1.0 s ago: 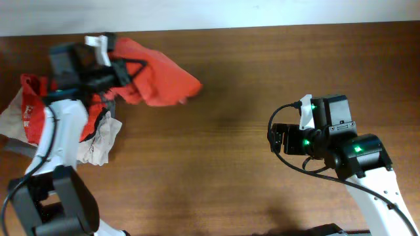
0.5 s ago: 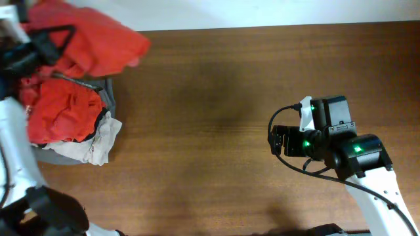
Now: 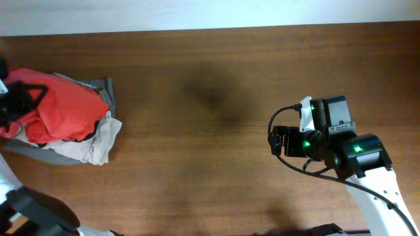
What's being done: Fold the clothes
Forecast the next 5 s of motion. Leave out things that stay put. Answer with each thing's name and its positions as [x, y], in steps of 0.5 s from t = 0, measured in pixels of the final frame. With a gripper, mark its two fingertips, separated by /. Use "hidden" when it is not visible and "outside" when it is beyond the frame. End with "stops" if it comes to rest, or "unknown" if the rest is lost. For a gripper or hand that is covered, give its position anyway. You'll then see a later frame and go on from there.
red garment: [54, 106] [55, 108] [56, 110] [55, 111] [55, 113] stops
robot's left gripper: [44, 89]/[45, 89] [48, 132]/[57, 120] [74, 142]/[82, 113] [20, 98]/[24, 96] [45, 121]/[45, 121] [44, 121]/[47, 119] [62, 90]/[79, 90] [66, 102]/[112, 111] stops
robot's right gripper: [270, 139]/[302, 140] [270, 139]/[302, 140] [270, 139]/[302, 140] [270, 137]/[302, 138] [270, 136]/[303, 138] [270, 129]/[302, 130] [284, 102]/[322, 98] [287, 108]/[325, 103] [287, 110]/[325, 105] [286, 128]/[324, 116] [323, 163]/[373, 146]

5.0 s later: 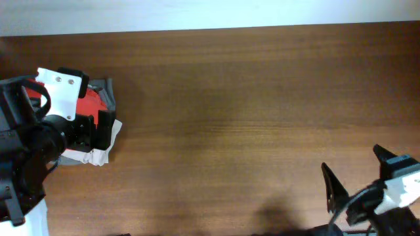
robot's left gripper: [66, 104]/[112, 112] [66, 104]/[112, 112] [66, 104]/[112, 112] [66, 104]/[112, 112] [66, 104]/[112, 112] [68, 107]/[115, 117] [80, 128]/[125, 136] [109, 157]/[146, 163] [117, 155]/[152, 161] stops
robot's right gripper: [323, 163]/[373, 146] [302, 153]/[340, 146] [294, 160]/[329, 154] [289, 164]/[322, 157] stops

